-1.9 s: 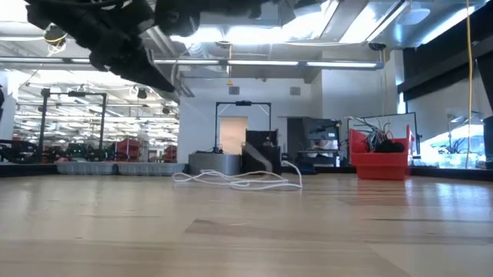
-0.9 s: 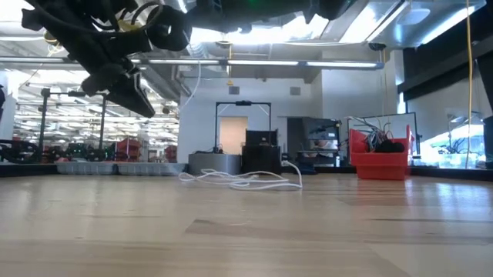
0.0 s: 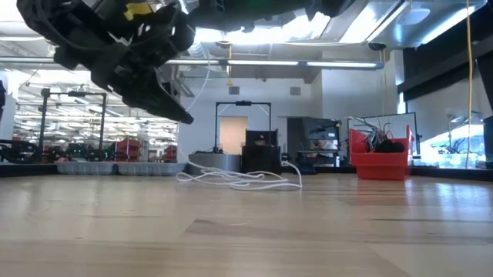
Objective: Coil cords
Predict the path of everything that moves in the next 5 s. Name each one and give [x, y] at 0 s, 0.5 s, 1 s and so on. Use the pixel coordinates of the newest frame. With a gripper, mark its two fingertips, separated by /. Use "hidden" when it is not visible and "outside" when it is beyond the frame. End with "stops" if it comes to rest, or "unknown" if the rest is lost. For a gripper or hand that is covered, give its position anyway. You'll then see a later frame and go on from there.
white cord: [221, 165] [220, 165] [228, 163] [230, 161] [230, 162] [231, 163] [232, 162] [232, 161] [229, 161] [221, 162] [216, 162]
black spool: [173, 29] [174, 25] [180, 4] [198, 44] [193, 59] [186, 62] hidden hidden hidden hidden hidden
robot's left gripper: [191, 117]/[187, 115] [185, 123]/[184, 123] [162, 94]/[162, 94] [146, 51]/[146, 50] [157, 25]/[157, 24] [187, 37]/[187, 37] [200, 63]/[199, 62] [199, 63]/[199, 62] [198, 65]/[198, 65] [193, 81]/[193, 81] [188, 81]/[188, 81]
robot's right gripper: [185, 23]/[185, 23] [186, 15]/[186, 15] outside [209, 36]/[210, 36] [197, 55]/[197, 55] [193, 46]/[193, 46] [187, 21]/[187, 22] outside outside outside outside

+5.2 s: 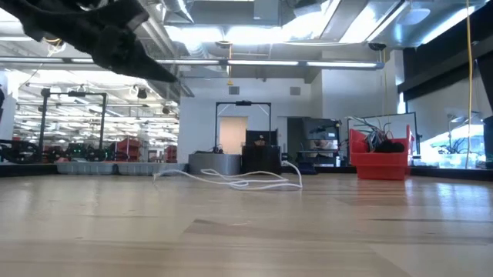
black spool: hidden hidden [198, 72] [197, 81] [195, 94] [187, 83] [185, 86] [174, 79] [181, 75] [183, 52] [183, 31]
robot's left gripper: [174, 80]/[174, 80] [144, 42]/[144, 42] [131, 21]/[131, 21] [149, 17]/[149, 17] [183, 21]/[183, 21] [199, 42]/[199, 42] [192, 10]/[192, 10] [209, 32]/[209, 32] [204, 36]/[204, 36] [200, 59]/[200, 59] [200, 60]/[200, 60]
robot's right gripper: outside outside [208, 51]/[208, 51] [202, 79]/[202, 79] [201, 82]/[202, 82] [195, 71]/[195, 71] [193, 77]/[193, 77] [184, 68]/[184, 68] [190, 64]/[190, 64] [191, 39]/[192, 39] [193, 14]/[193, 14]

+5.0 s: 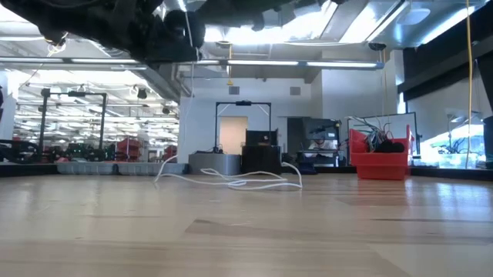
white cord: [219, 162] [219, 161] [218, 160] [218, 159] [218, 159] [219, 158] [221, 158] [221, 158] [215, 156] [210, 155] [209, 156]
black spool: [183, 31] [174, 17] [185, 8] [195, 1] [197, 0] hidden hidden hidden hidden [204, 51] [196, 57]
robot's left gripper: [200, 60]/[200, 60] [203, 51]/[203, 51] [194, 78]/[194, 78] [191, 85]/[191, 85] [188, 90]/[188, 90] [180, 113]/[179, 115] [198, 82]/[197, 83] [210, 97]/[209, 99] [189, 105]/[189, 105] [153, 48]/[153, 48] [149, 21]/[149, 21]
robot's right gripper: [193, 14]/[193, 14] [183, 3]/[183, 4] outside outside outside outside outside outside outside [208, 9]/[208, 9] [201, 46]/[201, 46]

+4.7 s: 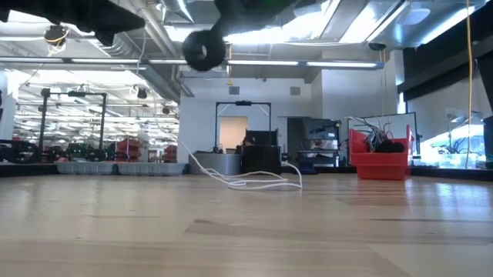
white cord: [208, 154] [210, 157] [211, 157] [212, 158] [213, 158] [203, 158] [193, 158] [188, 158] [185, 158] stops
black spool: [204, 51] [191, 62] [190, 41] [189, 21] [189, 0] [193, 4] [197, 8] [196, 12] [192, 17] [188, 22] [187, 22]
robot's left gripper: [145, 27]/[145, 27] [162, 23]/[162, 23] [191, 50]/[191, 50] [197, 72]/[197, 72] [192, 84]/[192, 84] [190, 97]/[190, 97] [162, 82]/[161, 82] [146, 43]/[146, 43] [149, 42]/[149, 42] [173, 33]/[173, 33] [198, 59]/[198, 59]
robot's right gripper: [207, 37]/[208, 37] [198, 49]/[199, 49] [193, 36]/[193, 36] [185, 15]/[186, 16] outside outside outside [199, 37]/[199, 37] [205, 27]/[206, 27] [200, 21]/[201, 21] [189, 1]/[189, 1]

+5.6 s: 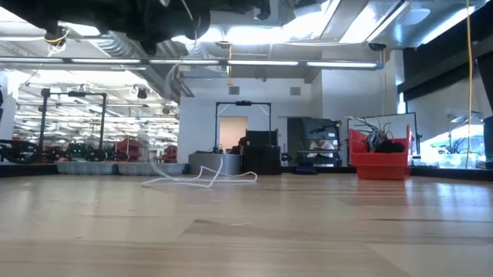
white cord: [186, 158] [196, 158] [189, 157] [186, 157] [184, 156] [167, 151] [165, 149] [171, 155] stops
black spool: [188, 18] [193, 20] [191, 12] [194, 6] [197, 1] [192, 33] [192, 63] [195, 64] [191, 60] [187, 59] [193, 42]
robot's left gripper: [198, 31]/[198, 31] [219, 18]/[219, 18] [211, 70]/[211, 70] [181, 115]/[181, 115] [160, 79]/[160, 79] [142, 36]/[142, 36] [156, 2]/[156, 2] [196, 17]/[196, 17] [204, 13]/[204, 13] [201, 41]/[201, 41] [199, 69]/[199, 69]
robot's right gripper: [198, 7]/[198, 7] [200, 9]/[201, 10] outside outside outside [198, 17]/[198, 17] [200, 56]/[200, 56] [202, 55]/[203, 55] [195, 48]/[195, 48] [196, 48]/[196, 48] [200, 22]/[201, 22]

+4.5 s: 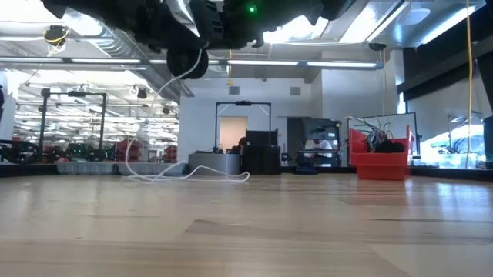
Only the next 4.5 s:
white cord: [172, 156] [172, 154] [172, 153] [173, 152] [176, 151] [177, 151] [176, 143] [177, 141] [176, 145] [177, 146]
black spool: [187, 59] [193, 42] [201, 16] [206, 0] hidden hidden [219, 54] [210, 68] [194, 64] [189, 35]
robot's left gripper: [201, 41]/[201, 41] [199, 69]/[199, 69] [193, 82]/[193, 82] [186, 91]/[186, 91] [176, 104]/[176, 104] [174, 99]/[174, 99] [157, 48]/[157, 48] [153, 28]/[153, 28] [182, 32]/[182, 32] [200, 66]/[200, 66]
robot's right gripper: [196, 48]/[196, 48] [200, 22]/[201, 22] outside outside outside outside [221, 8]/[221, 8] [214, 55]/[215, 55] [199, 52]/[199, 52] [193, 29]/[193, 30]

